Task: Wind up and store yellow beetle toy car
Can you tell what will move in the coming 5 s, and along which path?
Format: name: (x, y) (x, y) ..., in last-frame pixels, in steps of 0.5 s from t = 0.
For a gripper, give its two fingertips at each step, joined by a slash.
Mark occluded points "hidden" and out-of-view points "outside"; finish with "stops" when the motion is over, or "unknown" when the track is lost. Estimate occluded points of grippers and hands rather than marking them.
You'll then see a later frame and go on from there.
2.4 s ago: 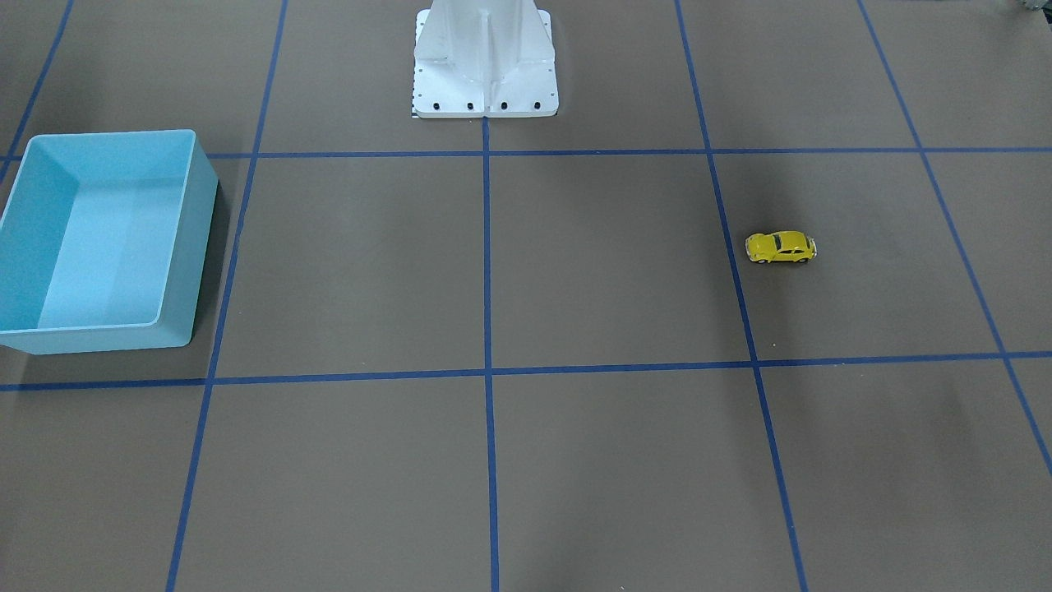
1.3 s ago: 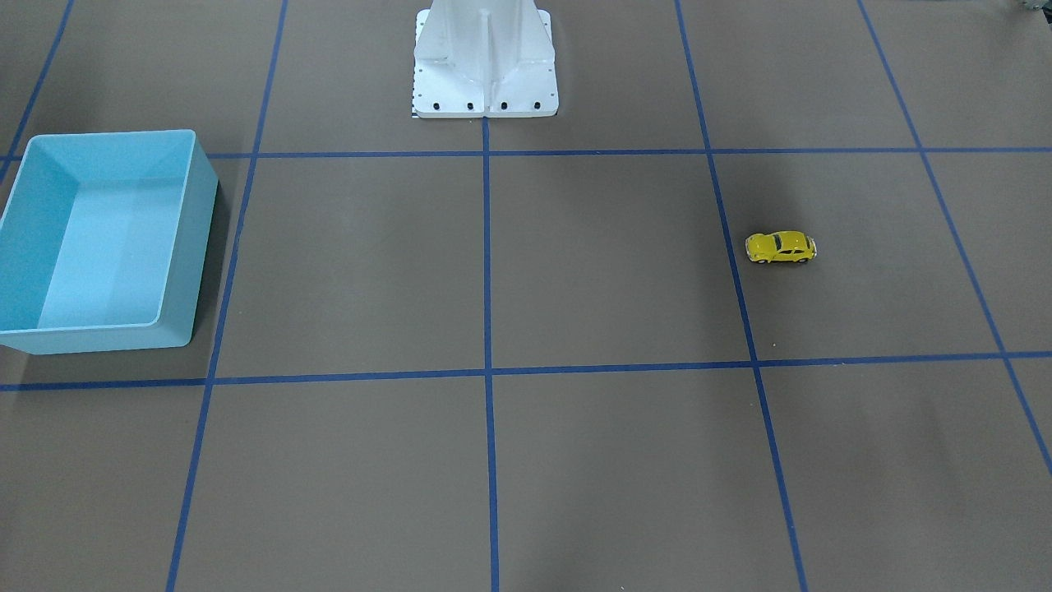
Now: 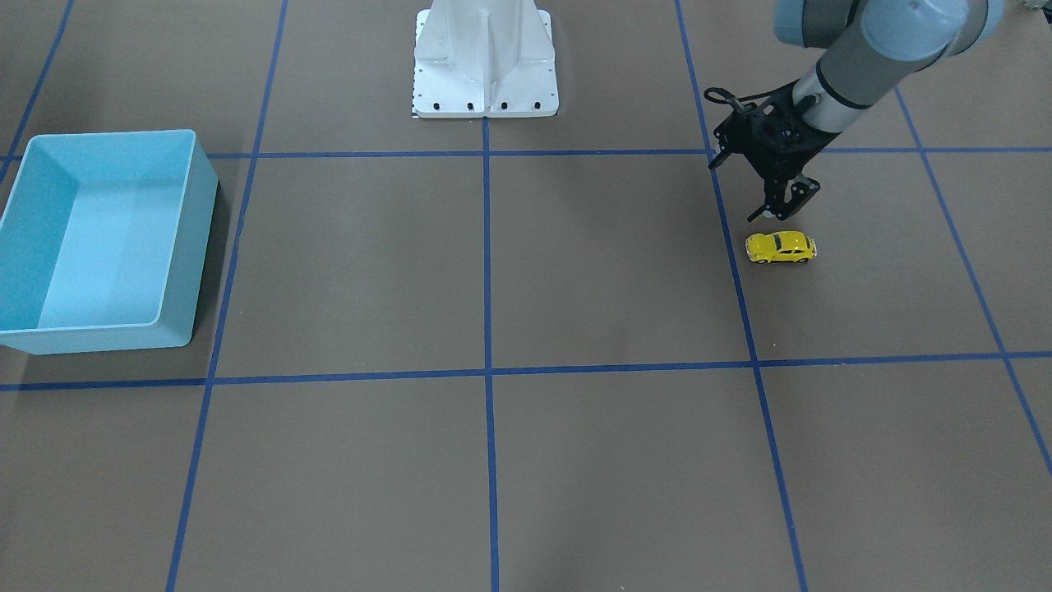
yellow beetle toy car: (781, 247) (781, 247) (781, 247) (781, 247) (781, 247) (781, 247) (772, 247) (757, 247) (731, 251) (664, 272) (650, 277)
robot's left gripper: (753, 221)/(716, 173) (726, 186)/(703, 136) (758, 217)/(749, 169) (784, 246)/(776, 198) (794, 266)/(784, 220) (796, 272)/(786, 227) (794, 274)/(783, 231) (784, 267)/(778, 245) (745, 265)/(741, 243) (673, 290)/(670, 267) (639, 296)/(638, 271)

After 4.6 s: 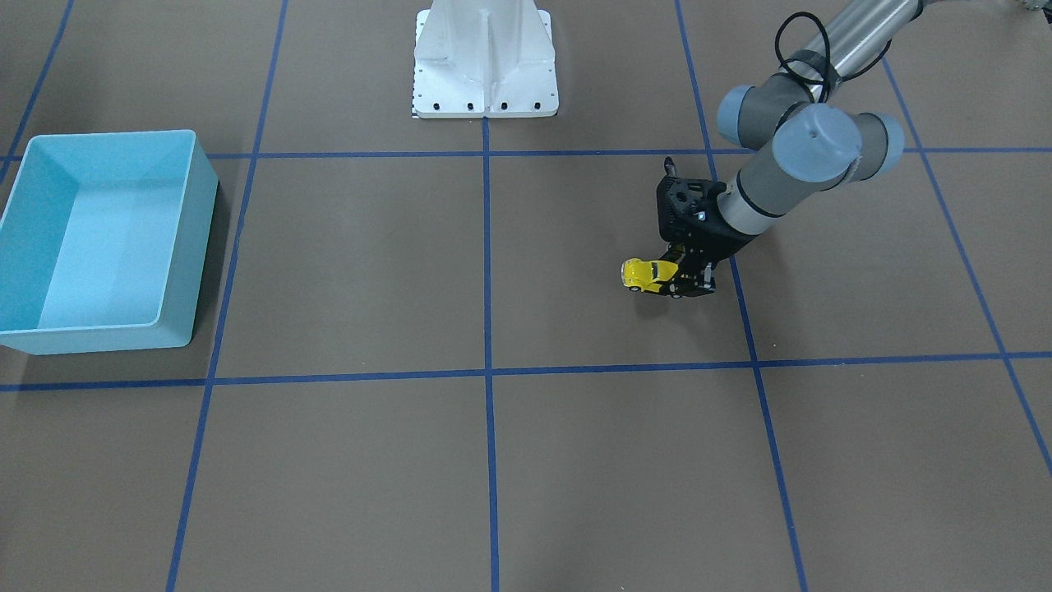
yellow beetle toy car: (656, 275) (649, 277) (644, 280) (658, 281) (672, 283) (686, 284) (593, 277) (490, 268) (409, 261) stops
robot's left gripper: (664, 293)/(662, 269) (640, 296)/(638, 272) (646, 296)/(645, 272) (661, 298)/(660, 274) (678, 302)/(677, 278) (692, 310)/(691, 273) (710, 322)/(706, 271) (783, 344)/(768, 289) (959, 348)/(914, 294) outside outside

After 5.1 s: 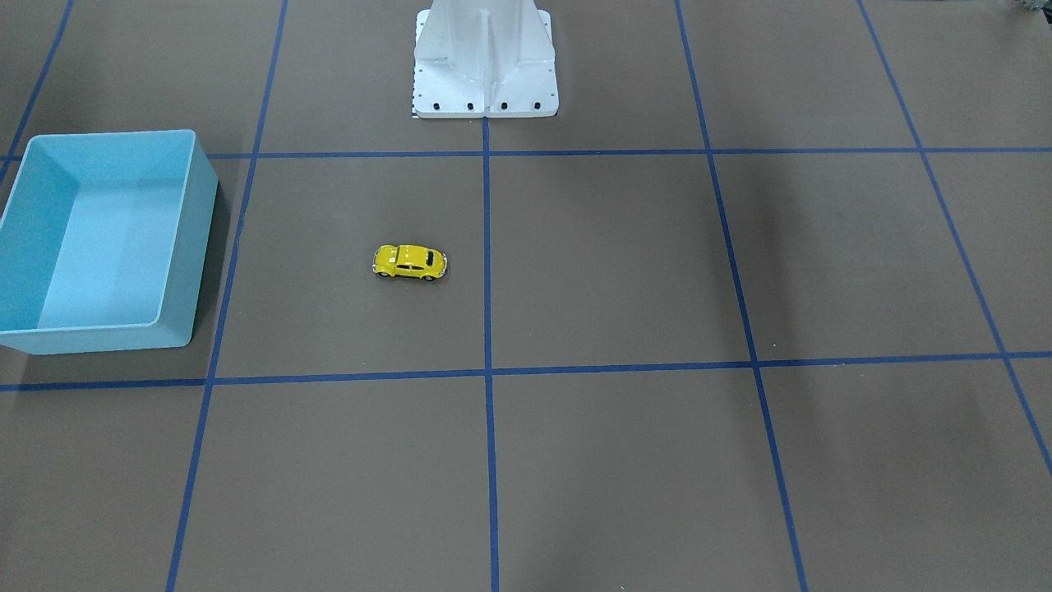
robot's right gripper: outside outside outside (148, 211)/(84, 259) (283, 192)/(238, 249) (325, 217)/(299, 269) (370, 226)/(353, 275) (385, 226)/(372, 273) (377, 239)/(365, 282) (381, 240)/(369, 283) (386, 246)/(376, 283)

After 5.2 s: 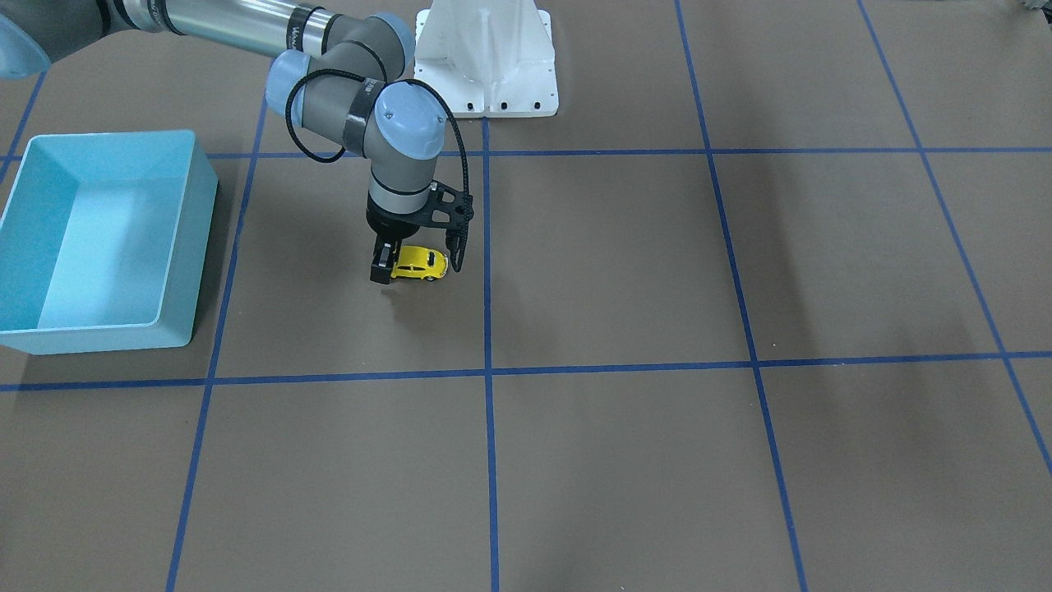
yellow beetle toy car: (409, 261) (413, 259) (353, 247) (261, 230) (168, 212) (110, 209) (94, 237) (94, 259) stops
robot's right gripper: (388, 248)/(378, 283) (390, 250)/(382, 275) (350, 232)/(338, 258) (249, 202)/(232, 228) (145, 195)/(127, 223) (76, 192)/(58, 219) (70, 187)/(39, 232) (58, 190)/(19, 240) outside outside outside

